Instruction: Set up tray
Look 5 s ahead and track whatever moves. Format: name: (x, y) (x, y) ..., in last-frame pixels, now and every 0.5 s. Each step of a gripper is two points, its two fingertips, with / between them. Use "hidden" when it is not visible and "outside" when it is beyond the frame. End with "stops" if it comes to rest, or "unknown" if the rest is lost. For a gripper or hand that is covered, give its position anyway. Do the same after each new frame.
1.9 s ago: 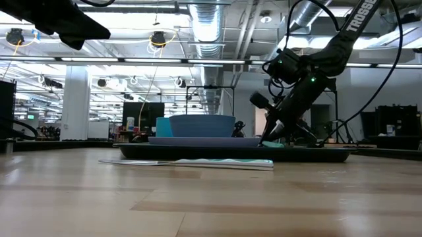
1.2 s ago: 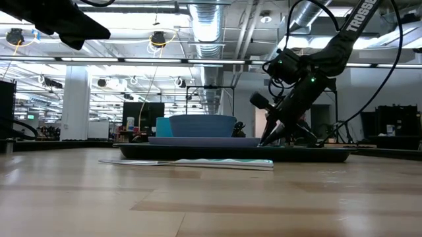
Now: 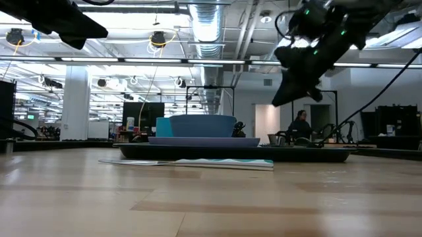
robot's left gripper: (107, 33)/(106, 33) (104, 32)/(103, 31) (104, 32)/(104, 32) (105, 32)/(104, 32) (105, 32)/(104, 32) (78, 18)/(76, 17) (53, 41)/(51, 40) (48, 58)/(46, 57) stops
robot's right gripper: (271, 104)/(272, 105) (276, 79)/(276, 79) (241, 60)/(241, 60) (179, 71)/(179, 71) (172, 84)/(172, 84) (173, 82)/(173, 83) (161, 88)/(168, 93) (172, 131)/(181, 134) (169, 137)/(175, 139) (168, 152)/(174, 152) (171, 174)/(177, 173)

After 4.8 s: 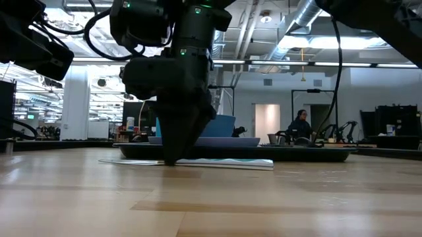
knife with white and teal handle: (191, 164) (192, 164) (193, 163) (193, 163) (183, 163) (183, 165) (183, 165) (186, 165) (193, 165) (193, 165) (205, 149)
robot's right gripper: (171, 168)/(177, 167) (171, 175)/(177, 174) (174, 174)/(174, 174) (173, 173)/(174, 173) (170, 159)/(170, 159) (170, 159)/(170, 159) (184, 159)/(192, 160) (176, 174)/(189, 174) (194, 187)/(195, 186) (186, 165)/(186, 165) (196, 153)/(196, 153)

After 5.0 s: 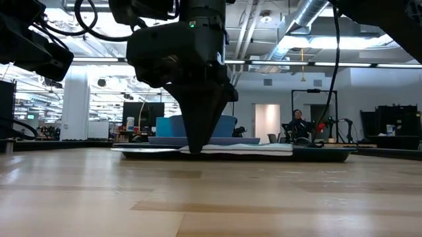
knife with white and teal handle: (205, 149) (228, 135) (249, 55) (257, 21) (246, 35) (244, 50) (249, 63) (279, 69) (310, 76) (296, 100) (296, 123)
robot's right gripper: (196, 153)/(196, 153) (227, 151)/(227, 151) (244, 57)/(244, 57) (243, 25)/(243, 26) (232, 41)/(232, 41) (230, 65)/(230, 65) (238, 63)/(239, 63) (301, 67)/(302, 67) (302, 79)/(302, 80) (283, 112)/(283, 112) (286, 123)/(287, 123)

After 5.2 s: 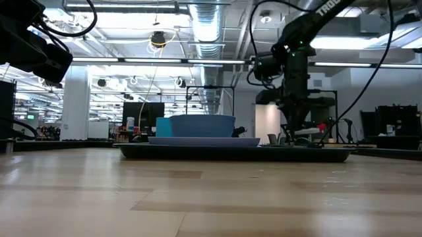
knife with white and teal handle: (300, 132) (298, 138) (296, 144) stops
robot's left gripper: (42, 60)/(39, 59) (42, 60)/(39, 59) (41, 60)/(39, 59) (42, 60)/(39, 59) (42, 59)/(39, 59) (42, 59)/(39, 58) (54, 58)/(52, 57) (82, 60)/(81, 59) (69, 56)/(67, 55) stops
robot's right gripper: (291, 134)/(292, 134) (287, 141)/(288, 141) (290, 147)/(290, 148) (290, 152)/(293, 152) (287, 151)/(294, 152) (280, 137)/(288, 139) (286, 89)/(294, 93) (283, 29)/(288, 38) (258, 10)/(261, 19) outside (324, 8)/(316, 16)

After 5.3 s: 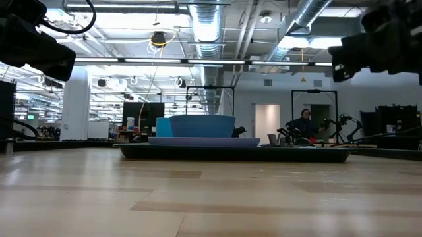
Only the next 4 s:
robot's right gripper: (341, 41)/(330, 48) (328, 93)/(322, 98) stops

